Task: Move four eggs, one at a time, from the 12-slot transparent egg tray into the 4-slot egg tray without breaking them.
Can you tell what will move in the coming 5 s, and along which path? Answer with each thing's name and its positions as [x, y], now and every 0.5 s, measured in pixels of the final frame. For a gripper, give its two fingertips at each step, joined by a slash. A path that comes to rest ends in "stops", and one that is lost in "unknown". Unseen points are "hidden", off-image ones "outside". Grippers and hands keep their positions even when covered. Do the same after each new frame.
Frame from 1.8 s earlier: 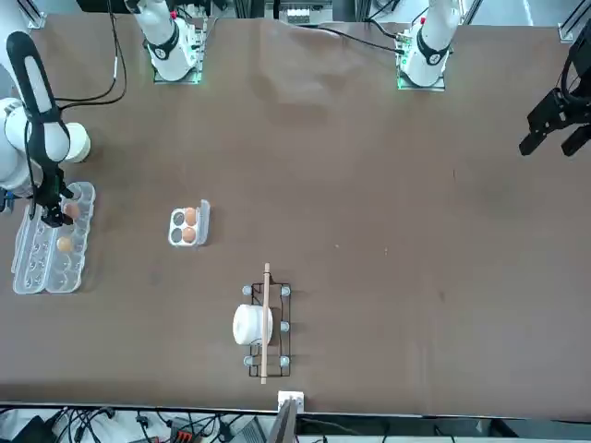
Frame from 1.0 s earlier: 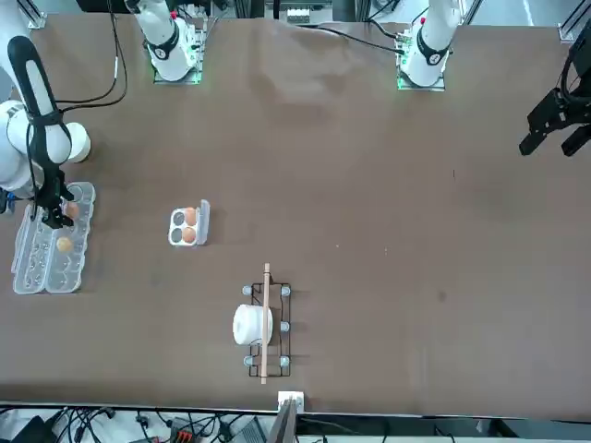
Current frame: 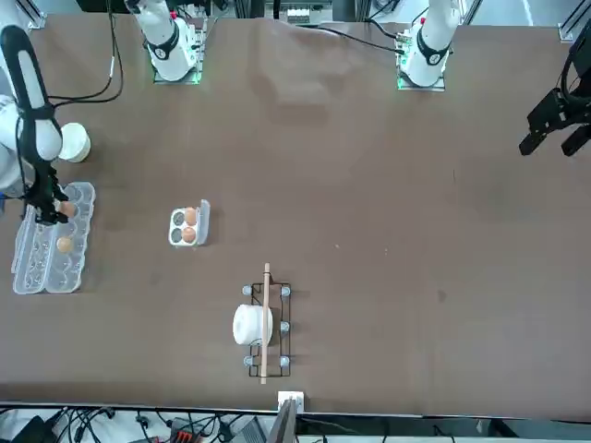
brown egg: [66, 209] [97, 205] [127, 202] [152, 206] [170, 211] [172, 213] [173, 215] stops
left gripper: [67, 198]/[67, 220] [98, 194]/[97, 216] [128, 189]/[127, 213] [153, 194]/[152, 217] [171, 200]/[170, 223] [174, 202]/[172, 224] [175, 203]/[173, 226] [176, 204]/[174, 226] [177, 205]/[175, 226] [177, 202]/[175, 228] [170, 199]/[169, 232]

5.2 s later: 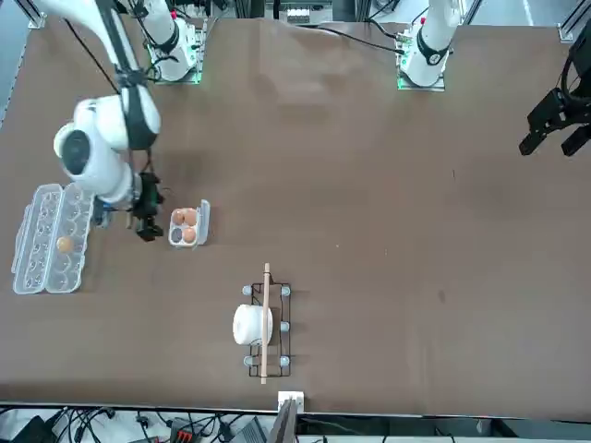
left gripper: [163, 199]/[163, 233] [108, 208]/[106, 242] [74, 220]/[70, 253] [66, 229]/[63, 261] [60, 228]/[58, 259] [62, 230]/[61, 261] [65, 232]/[63, 262] [66, 232]/[64, 262] [67, 233]/[66, 260] [66, 234]/[66, 255] [66, 234]/[65, 254]

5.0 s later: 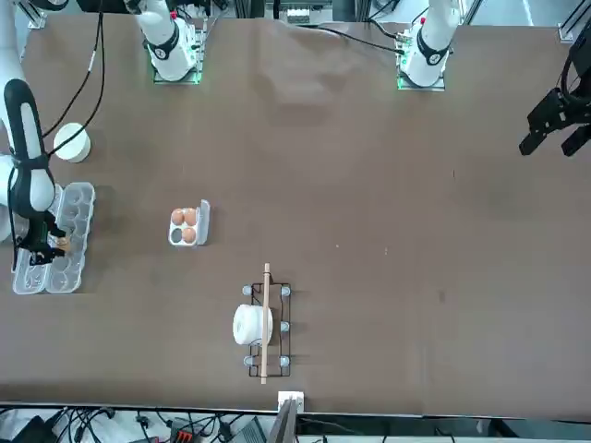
light brown egg: [62, 244] [56, 242] [68, 243] [96, 249] [124, 251] [148, 246] [166, 238] [180, 232] stops
left gripper: [66, 234]/[65, 254] [57, 232]/[55, 252] [69, 231]/[68, 252] [98, 236]/[97, 257] [127, 237]/[125, 259] [150, 233]/[148, 255] [167, 226]/[165, 247] [180, 221]/[178, 242] stops

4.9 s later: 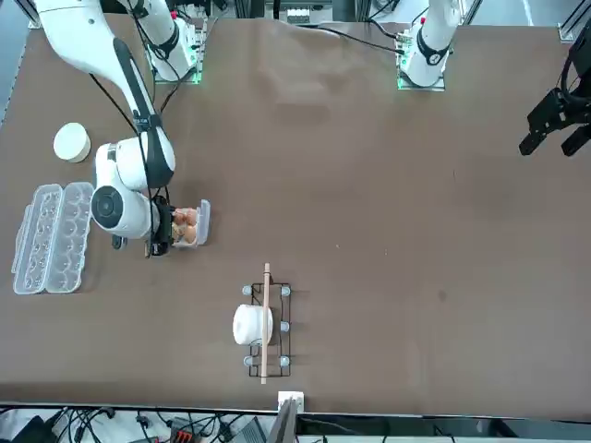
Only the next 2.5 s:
left gripper: [176, 221]/[175, 243] [175, 215]/[172, 247] [167, 212]/[164, 247] [137, 220]/[142, 244] [109, 220]/[118, 223] [93, 194]/[100, 203]

